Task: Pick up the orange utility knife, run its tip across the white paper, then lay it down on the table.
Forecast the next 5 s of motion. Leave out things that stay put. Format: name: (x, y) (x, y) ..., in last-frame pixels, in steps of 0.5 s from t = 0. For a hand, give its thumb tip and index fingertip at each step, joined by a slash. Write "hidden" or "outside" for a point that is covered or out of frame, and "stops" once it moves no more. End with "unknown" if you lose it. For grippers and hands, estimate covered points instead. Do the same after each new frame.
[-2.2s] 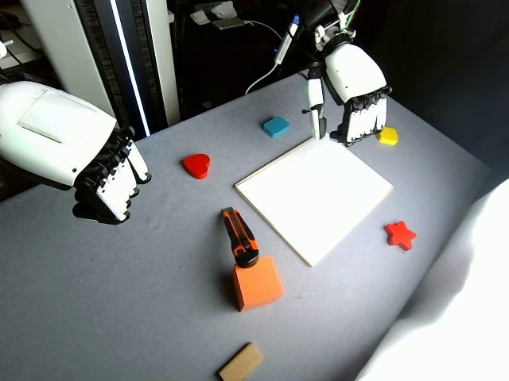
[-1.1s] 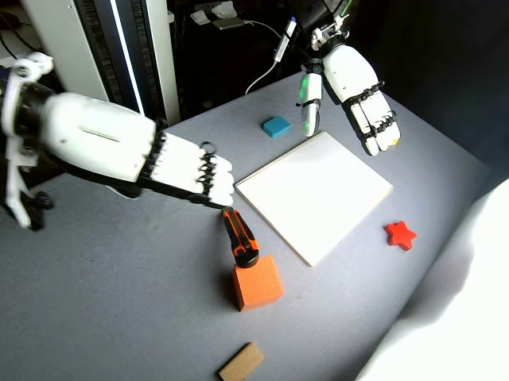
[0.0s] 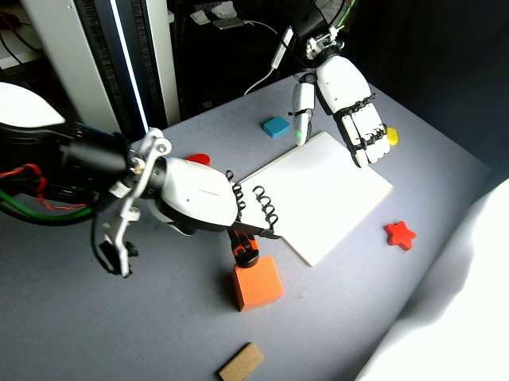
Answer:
orange and black utility knife: (241, 237) (241, 237) (241, 237) (241, 237) (239, 237) hidden hidden hidden (297, 201) (311, 192) (310, 191)
orange cube: (258, 283) (258, 283) (258, 283) (258, 283) (255, 287) (250, 294) stops
left hand: (208, 225)/(272, 203) (225, 230)/(287, 212) (228, 237)/(286, 221) (233, 240)/(287, 225) (235, 240)/(273, 230) (235, 238)/(256, 230) (248, 232)/(273, 221) (276, 228)/(305, 214) (312, 223)/(345, 204) (323, 216)/(361, 190) (324, 212)/(358, 186)
right hand: (300, 144)/(362, 165) (304, 145)/(365, 165) (306, 145)/(366, 165) (306, 146)/(365, 166) (305, 147)/(364, 167) (305, 147)/(364, 167) (308, 149)/(367, 167) (315, 151)/(376, 168) (332, 154)/(392, 168) (346, 156)/(406, 168) (351, 157)/(410, 168)

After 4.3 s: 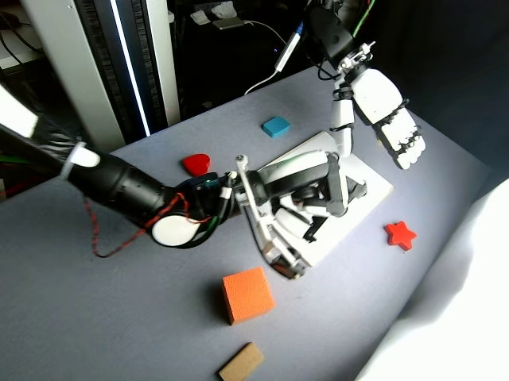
orange and black utility knife: (311, 193) (310, 191) (310, 190) (306, 190) (297, 193) hidden hidden hidden hidden (205, 224) (205, 225)
left hand: (323, 217)/(362, 191) (324, 213)/(359, 188) (324, 209)/(357, 184) (321, 208)/(352, 184) (311, 213)/(343, 188) (297, 221)/(331, 207) (275, 227)/(310, 229) (237, 219)/(265, 222) (218, 224)/(246, 221) (207, 229)/(257, 224) (182, 219)/(231, 217)
right hand: (344, 156)/(404, 167) (349, 156)/(409, 168) (354, 157)/(413, 168) (357, 158)/(415, 169) (356, 159)/(414, 170) (338, 163)/(397, 181) (307, 168)/(366, 195) (279, 162)/(335, 193) (285, 162)/(342, 192) (286, 162)/(343, 191) (283, 161)/(329, 184)

